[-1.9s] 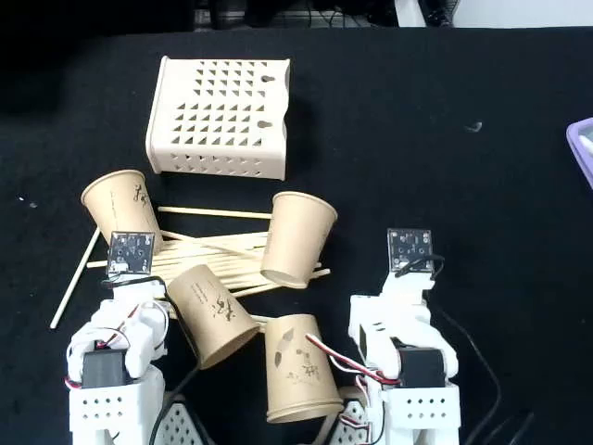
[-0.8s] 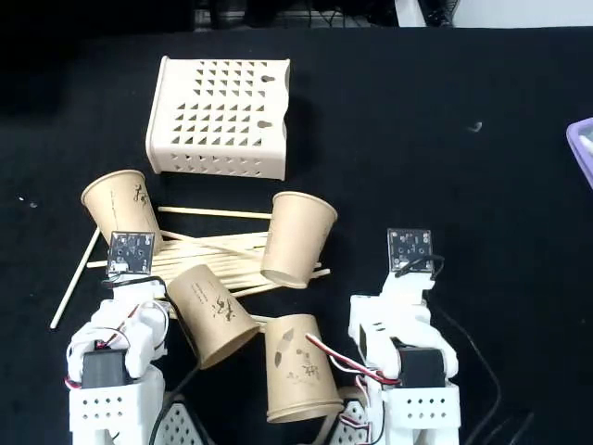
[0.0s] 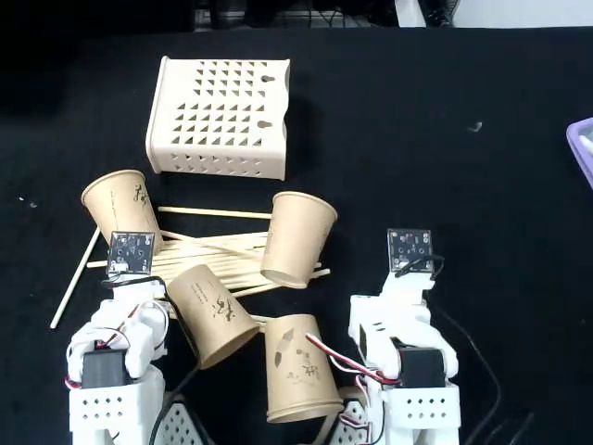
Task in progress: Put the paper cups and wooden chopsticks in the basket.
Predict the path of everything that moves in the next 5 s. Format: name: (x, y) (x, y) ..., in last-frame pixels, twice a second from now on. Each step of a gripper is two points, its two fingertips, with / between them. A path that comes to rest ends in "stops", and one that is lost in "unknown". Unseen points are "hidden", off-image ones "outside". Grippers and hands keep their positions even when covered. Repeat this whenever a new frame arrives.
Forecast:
beige perforated basket: (221, 118) (221, 118) (221, 118) (221, 118) (221, 118) (221, 118) (220, 117) (164, 89) (117, 86) stops
brown paper cup: (123, 214) (123, 214) (123, 214) (123, 214) (123, 214) (123, 214) (123, 214) (125, 214) (129, 215) (113, 220) (122, 217)
left gripper: (144, 302)/(136, 302) (133, 292)/(124, 292) (24, 219)/(22, 242) (39, 158)/(0, 176) (117, 120)/(59, 125) (163, 98)/(116, 100) (163, 91)/(120, 95) (109, 108)/(74, 111) (63, 106)/(27, 113) (53, 70)/(13, 83) (96, 55)/(53, 65)
right gripper: (387, 297)/(396, 297) (379, 272)/(405, 272) (396, 197)/(455, 193) (474, 182)/(566, 176) (379, 149)/(433, 143) (334, 187)/(372, 180) (332, 202)/(371, 195) stops

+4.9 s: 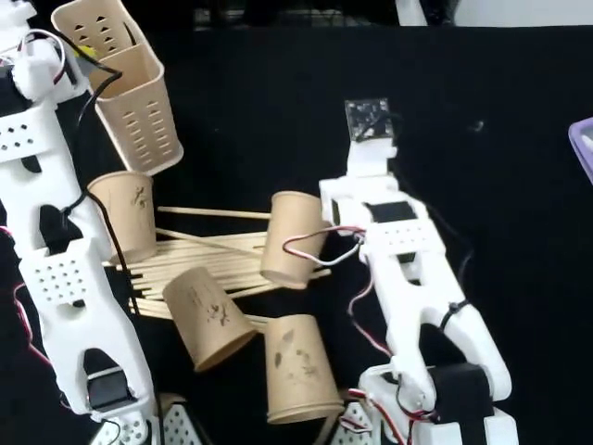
beige perforated basket: (119, 90) (115, 90) (188, 93) (198, 95) (186, 95) (186, 95) (209, 124) (222, 140) (220, 135) stops
left gripper: (95, 50)/(46, 61) (100, 76)/(79, 78) (168, 80)/(154, 79) (176, 72)/(146, 76) (150, 64)/(107, 79) (146, 68)/(110, 91) (155, 86)/(134, 101) (158, 88)/(136, 99) (158, 74)/(122, 91) (101, 100)/(59, 120) (101, 170)/(57, 185)
right gripper: (332, 202)/(371, 195) (332, 202)/(371, 195) (332, 202)/(371, 195) (332, 202)/(371, 195) (332, 202)/(371, 195) (332, 202)/(371, 195) (332, 202)/(371, 195) (332, 204)/(371, 196) (333, 206)/(371, 197) (301, 215)/(331, 201) (291, 229)/(318, 213)

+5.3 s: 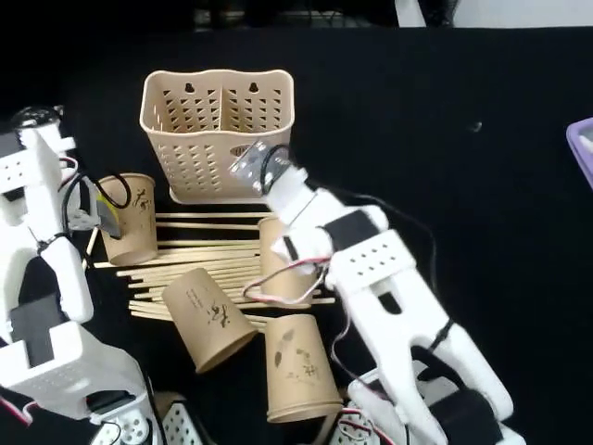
brown paper cup: (126, 219) (127, 222) (127, 222) (127, 222) (127, 222) (127, 222) (127, 222) (128, 223) (136, 225) (143, 224) (138, 215)
brown paper cup: (288, 261) (284, 280) (286, 289) (289, 296) (293, 300) (293, 300) (293, 295) (300, 267) (332, 227) (335, 205) (341, 201)
brown paper cup: (208, 320) (202, 333) (194, 344) (184, 354) (181, 358) stops
double-rimmed brown paper cup: (300, 370) (297, 381) (294, 390) (291, 398) stops
wooden chopstick: (85, 262) (85, 262) (85, 262) (85, 262) (85, 262) (85, 262) (85, 262) (86, 262) (87, 262) (87, 262) (89, 248)
left gripper: (119, 211)/(74, 222) (120, 214)/(76, 226) (120, 215)/(76, 226) (120, 215)/(76, 226) (120, 215)/(76, 226) (120, 215)/(76, 227) (120, 216)/(76, 227) (123, 216)/(79, 231) (134, 222)/(89, 246) (134, 243)/(92, 248) (133, 240)/(94, 245)
right gripper: (286, 247)/(313, 228) (282, 264)/(305, 244) (285, 272)/(308, 252) (291, 278)/(314, 258) (287, 289)/(312, 262) (289, 296)/(313, 266) (299, 297)/(318, 273) (317, 292)/(325, 280) (353, 252)/(362, 244) (353, 228)/(362, 221) (359, 226)/(369, 219)

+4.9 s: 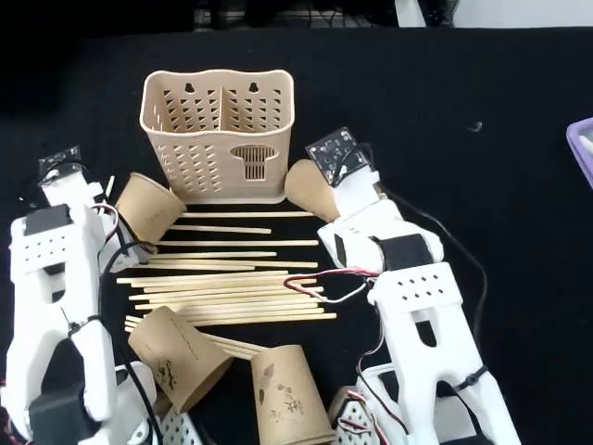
brown paper cup: (142, 217) (122, 208) (111, 204) stops
brown paper cup: (332, 195) (377, 227) (354, 261) (342, 240) (317, 147) (270, 70) (268, 82) (261, 94) (257, 104) (252, 115) (252, 115)
wooden chopstick: (91, 245) (84, 261) stops
left gripper: (130, 239)/(95, 245) (144, 241)/(91, 248) stops
right gripper: (350, 221)/(359, 214) (397, 247)/(406, 239) (372, 270)/(382, 262) (354, 248)/(363, 241) (334, 168)/(344, 160) (287, 88)/(297, 81) (274, 101)/(283, 93) (267, 134)/(284, 115) (278, 245)/(287, 206) (289, 357)/(289, 298) (282, 390)/(284, 333)

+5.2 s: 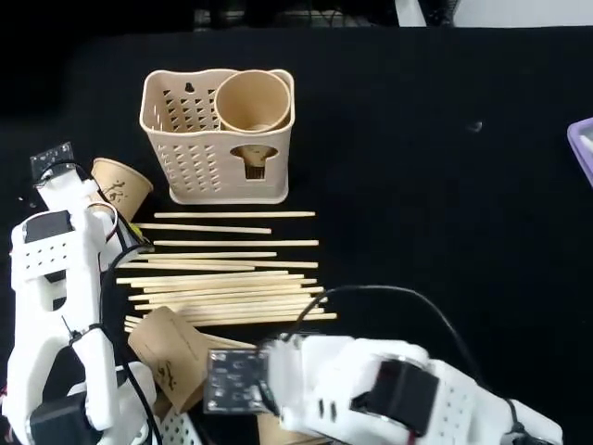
double-rimmed brown paper cup: (290, 401) (290, 401) (283, 400) (275, 400) (279, 399) (281, 398) (281, 399) (280, 395) (286, 327) (282, 183) (262, 84)
right gripper: (280, 403)/(282, 348) (269, 382)/(274, 339) (300, 324)/(315, 296) (343, 263)/(369, 247) (307, 333)/(322, 305) (281, 382)/(287, 345) (274, 383)/(276, 357) (276, 364)/(278, 355) (298, 298)/(305, 290) (315, 160)/(326, 153) (298, 69)/(312, 64)

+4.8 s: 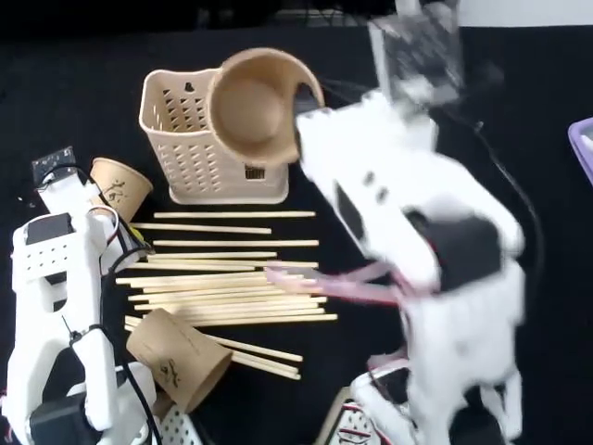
brown paper cup: (179, 360) (179, 360) (179, 360) (179, 360) (179, 360) (183, 356) (186, 362) (186, 362) (183, 357) (167, 349) (151, 341)
double-rimmed brown paper cup: (265, 108) (257, 48) (251, 79) (252, 106) stops
left gripper: (144, 238)/(91, 247) (144, 238)/(91, 247) (144, 238)/(91, 247) (144, 238)/(91, 247) (142, 235)/(89, 244) (159, 273)/(107, 264) (233, 345)/(197, 315) (256, 358)/(221, 329) (233, 337)/(199, 315) (214, 328)/(191, 313) (195, 319)/(182, 310)
right gripper: (304, 89)/(318, 83) (289, 39)/(302, 35) (282, 70)/(295, 65) (296, 74)/(335, 57) (345, 148)/(389, 137) (363, 227)/(398, 222) (361, 235)/(397, 232) (361, 235)/(397, 232) (375, 234)/(410, 233) stops

